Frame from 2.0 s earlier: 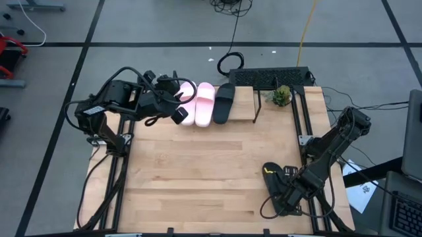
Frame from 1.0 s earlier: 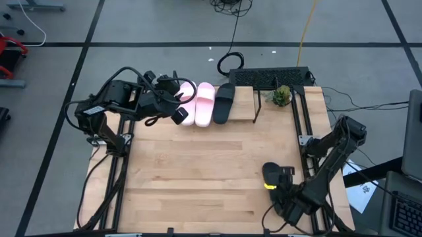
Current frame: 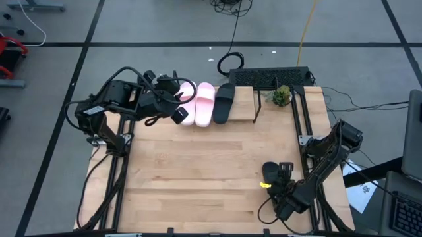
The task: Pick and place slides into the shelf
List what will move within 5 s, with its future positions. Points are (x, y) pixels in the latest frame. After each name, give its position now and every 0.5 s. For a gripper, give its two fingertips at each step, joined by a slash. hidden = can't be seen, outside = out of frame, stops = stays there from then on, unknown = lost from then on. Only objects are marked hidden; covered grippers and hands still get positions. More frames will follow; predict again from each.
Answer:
black slide sandal: (276, 188) (276, 188) (275, 188) (271, 186) (260, 168) (243, 138) (236, 104) (240, 99) (243, 100) (245, 100) (246, 101)
robot's left gripper: (178, 88)/(183, 93) (178, 88)/(183, 93) (178, 88)/(183, 93) (178, 88)/(183, 93) (178, 87)/(183, 93) (176, 83)/(181, 89) (175, 81)/(180, 87) (171, 70)/(176, 75) (168, 66)/(174, 71) stops
robot's right gripper: (279, 183)/(279, 174) (280, 181)/(279, 172) (277, 184)/(276, 175) (273, 178)/(273, 172) (272, 172)/(272, 172) (244, 119)/(244, 119) (236, 91)/(236, 91) (241, 84)/(241, 84) (243, 86)/(243, 86) stops

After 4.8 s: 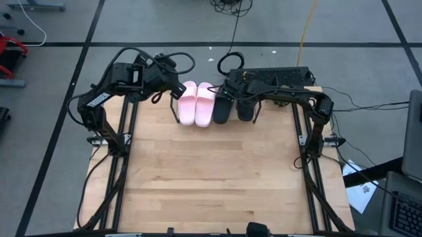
robot's left gripper: (168, 66)/(174, 71) (169, 67)/(174, 72) (169, 67)/(174, 72) (169, 67)/(174, 72) (169, 67)/(174, 72) (169, 67)/(174, 72) (169, 67)/(174, 72) (169, 82)/(173, 88) (164, 125)/(165, 132) (165, 165)/(167, 173) (179, 150)/(178, 157)
robot's right gripper: (245, 88)/(245, 88) (244, 91)/(244, 91) (241, 91)/(241, 91) (241, 93)/(241, 93) (242, 95)/(242, 93) (244, 97)/(244, 92) (244, 101)/(245, 95) (245, 109)/(247, 103) (263, 120)/(265, 115) (264, 151)/(264, 146) (279, 143)/(277, 138)

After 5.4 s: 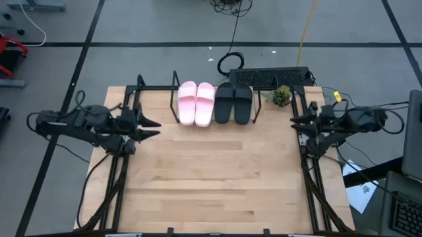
robot's left gripper: (162, 127)/(161, 133) (163, 131)/(162, 137) (165, 129)/(164, 135) (173, 131)/(172, 137) (164, 131)/(162, 137) (169, 139)/(168, 144) (169, 138)/(169, 144) (169, 136)/(169, 141) stops
robot's right gripper: (289, 127)/(288, 121) (284, 134)/(283, 129) (278, 152)/(276, 147) (272, 146)/(270, 141) (273, 139)/(271, 134) (264, 137)/(262, 133) (261, 133)/(260, 129) (261, 136)/(261, 131) stops

